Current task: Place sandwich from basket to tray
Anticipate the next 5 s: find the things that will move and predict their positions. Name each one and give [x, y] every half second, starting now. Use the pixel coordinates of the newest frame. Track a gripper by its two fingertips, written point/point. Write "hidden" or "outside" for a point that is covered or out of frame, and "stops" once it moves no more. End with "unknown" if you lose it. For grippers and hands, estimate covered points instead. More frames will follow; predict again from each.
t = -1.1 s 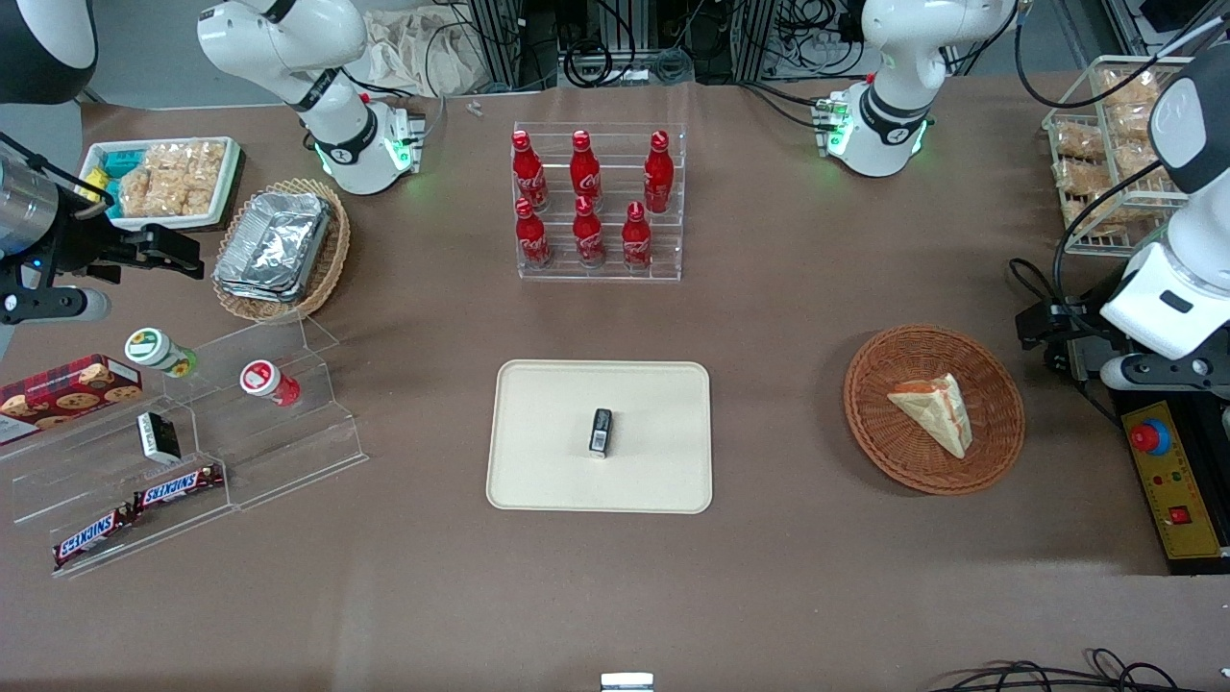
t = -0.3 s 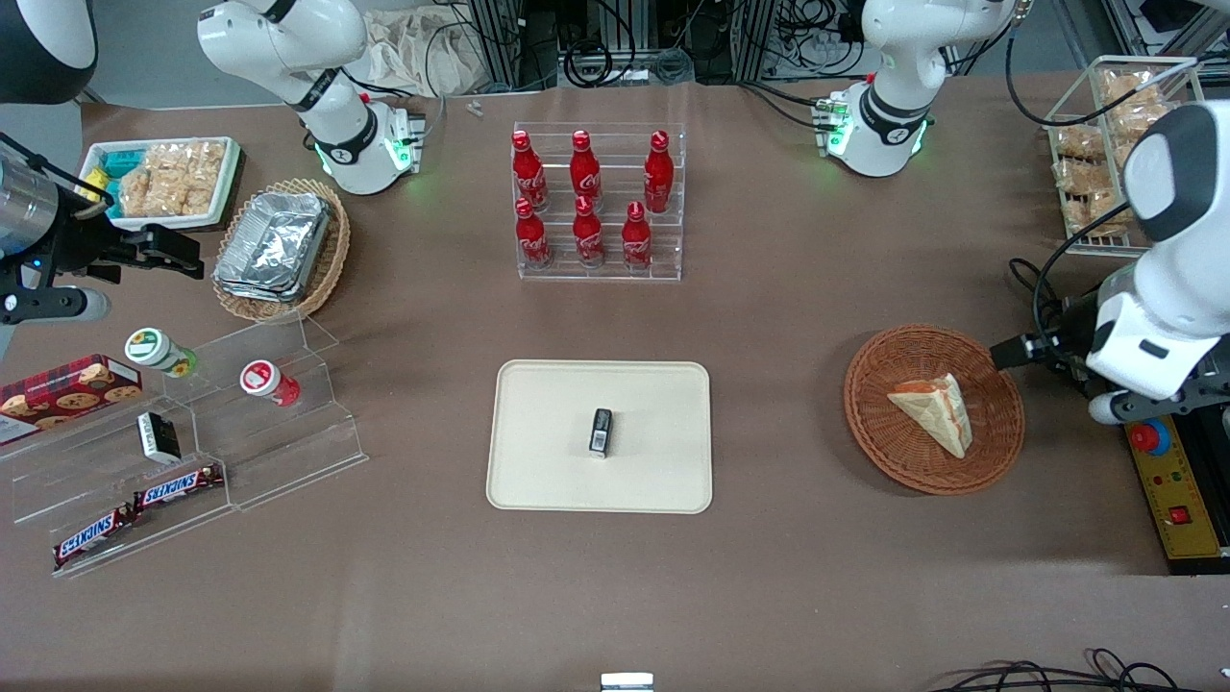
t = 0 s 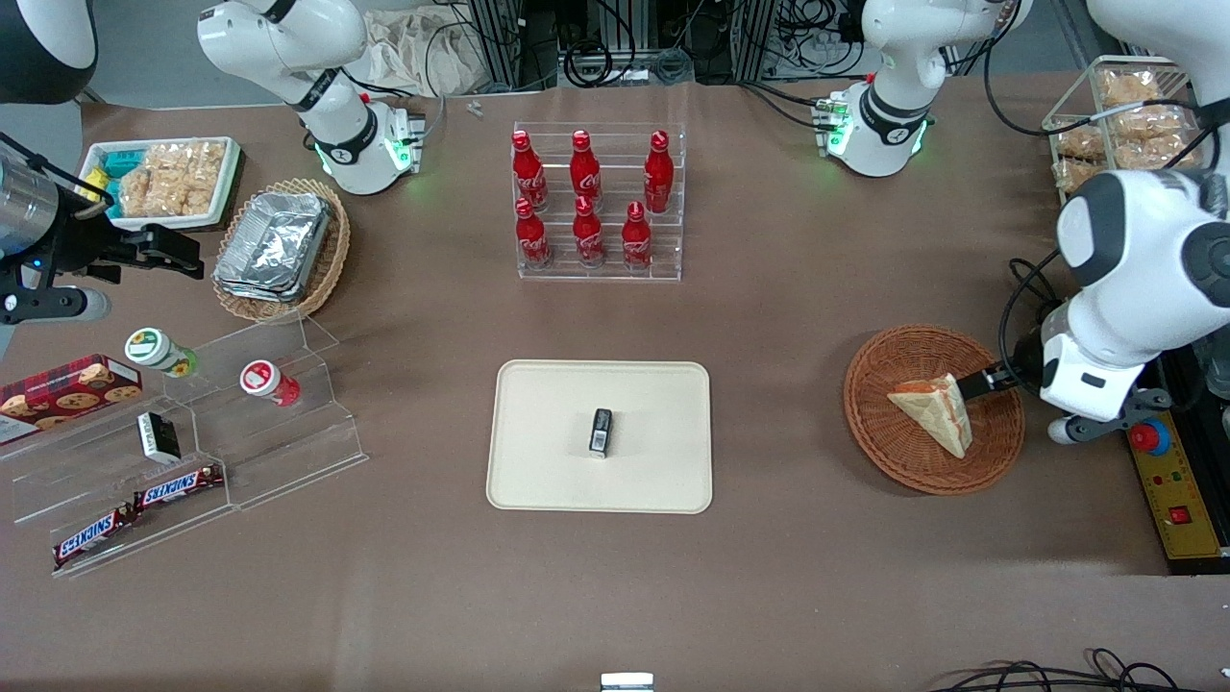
gripper: [970, 401]/[1025, 380] [950, 409]/[994, 384] [946, 414]/[985, 387] [945, 417]/[982, 387] [951, 422]/[988, 391] [941, 419]/[976, 386] [936, 420]/[966, 385] [942, 413]/[954, 401] [992, 409]/[1001, 404] [1021, 400]/[1034, 399] [854, 408]/[866, 409]

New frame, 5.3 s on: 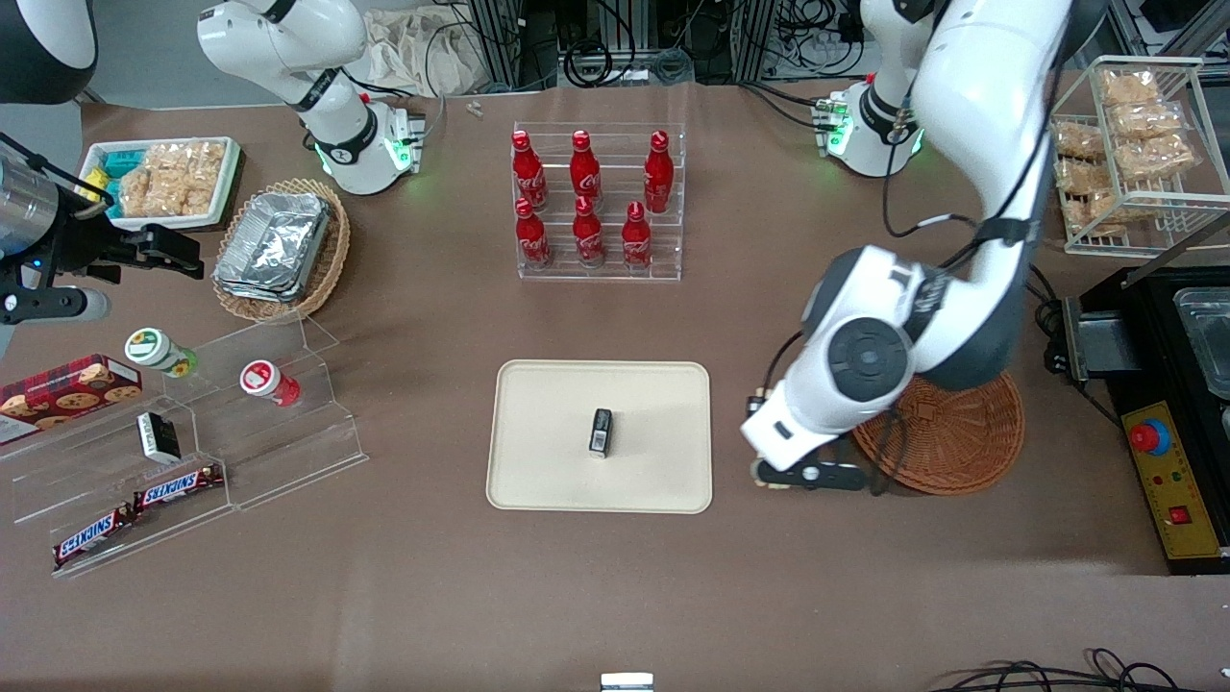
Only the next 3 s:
gripper: [778, 429]/[789, 429] [693, 430]/[703, 430] [688, 442]/[699, 443] [668, 447]/[714, 448] [698, 458]/[757, 456] [830, 419]/[892, 410] [944, 376]/[1012, 372]

